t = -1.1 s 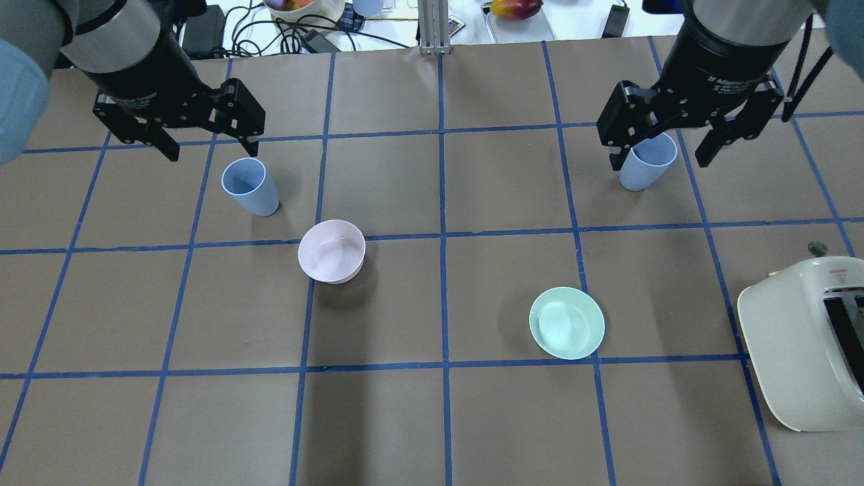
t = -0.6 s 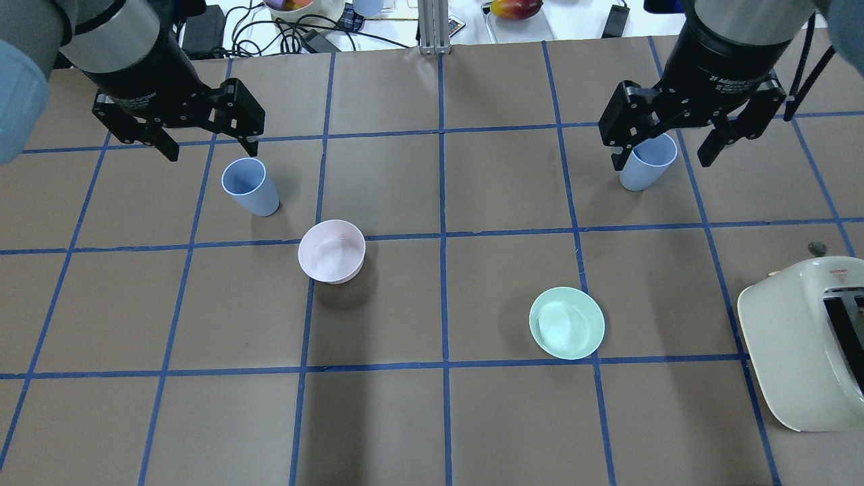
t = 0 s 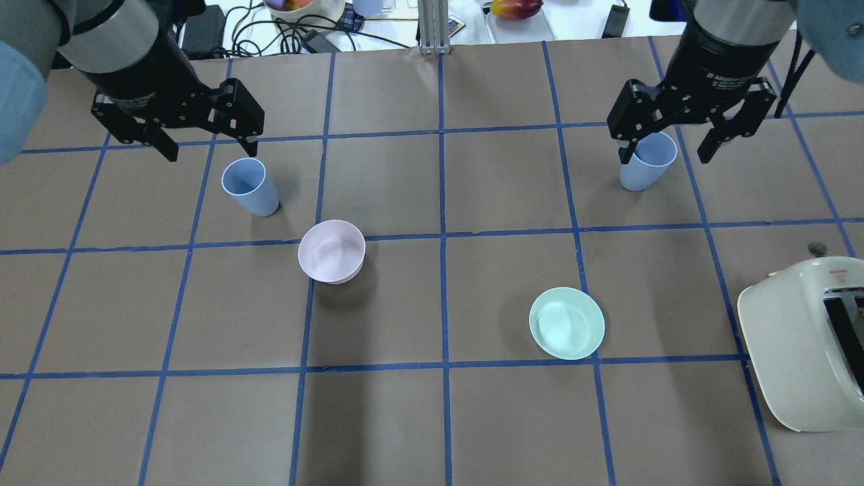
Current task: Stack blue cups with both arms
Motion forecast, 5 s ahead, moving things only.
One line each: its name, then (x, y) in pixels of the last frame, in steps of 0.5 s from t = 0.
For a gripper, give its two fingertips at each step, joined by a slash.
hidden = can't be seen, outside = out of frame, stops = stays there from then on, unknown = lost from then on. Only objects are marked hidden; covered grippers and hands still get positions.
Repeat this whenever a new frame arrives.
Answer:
blue cup: (251, 186) (251, 186) (251, 186) (251, 186) (252, 186) (277, 174) (302, 161) (327, 149) (410, 224) (446, 275) (445, 283)
blue cup: (648, 159) (648, 159) (648, 159) (648, 159) (648, 159) (652, 155) (656, 150) (660, 146) stops
robot's left gripper: (179, 155)/(252, 150) (178, 154)/(251, 149) (195, 142)/(260, 138) (230, 150)/(280, 149) (245, 166)/(283, 165) (263, 171)/(269, 171) (287, 137)/(289, 136) (387, 142)/(390, 141) (468, 227)/(470, 226) (463, 265)/(466, 265) (462, 264)/(465, 263)
robot's right gripper: (625, 158)/(698, 158) (662, 114)/(722, 110) (656, 95)/(707, 86) (657, 125)/(705, 116) (653, 148)/(696, 140) (659, 154)/(679, 150) (673, 147)/(675, 146) (689, 131)/(692, 131) (690, 130)/(692, 129) (684, 132)/(687, 131) (683, 133)/(685, 133)

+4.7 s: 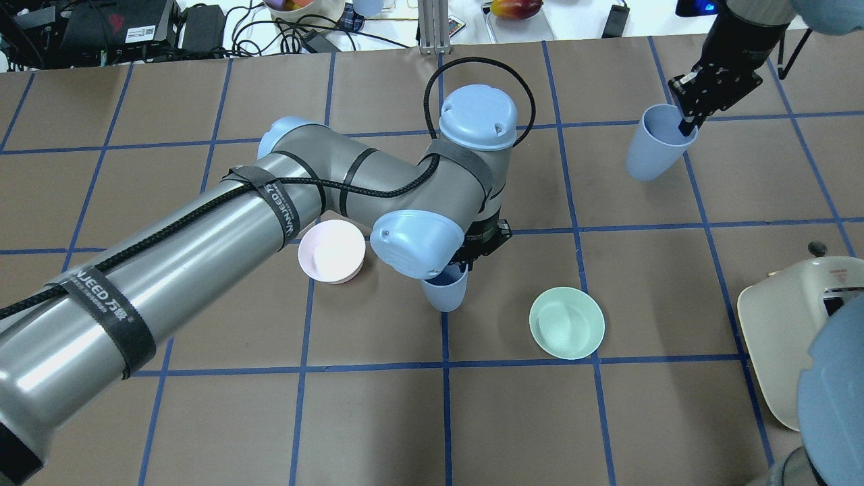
blue cup: (659, 142) (658, 143) (656, 144) (615, 151) (532, 179) (473, 224) (457, 243) (455, 251) (456, 260) (455, 269) (454, 270)
robot's left gripper: (463, 263)/(466, 262) (462, 265)/(465, 265) (441, 253)/(469, 244) (357, 190)/(413, 175) (272, 153)/(340, 144) (222, 135)/(293, 125) (202, 127)/(275, 117) stops
robot's right gripper: (684, 132)/(687, 132) (683, 134)/(685, 134) (684, 135)/(686, 134) (645, 136)/(647, 136) (554, 169)/(557, 169) (494, 217)/(497, 217) (481, 238)/(484, 238) (480, 242)/(482, 242) (480, 248)/(484, 248) (466, 245)/(502, 241) (485, 188)/(546, 184)

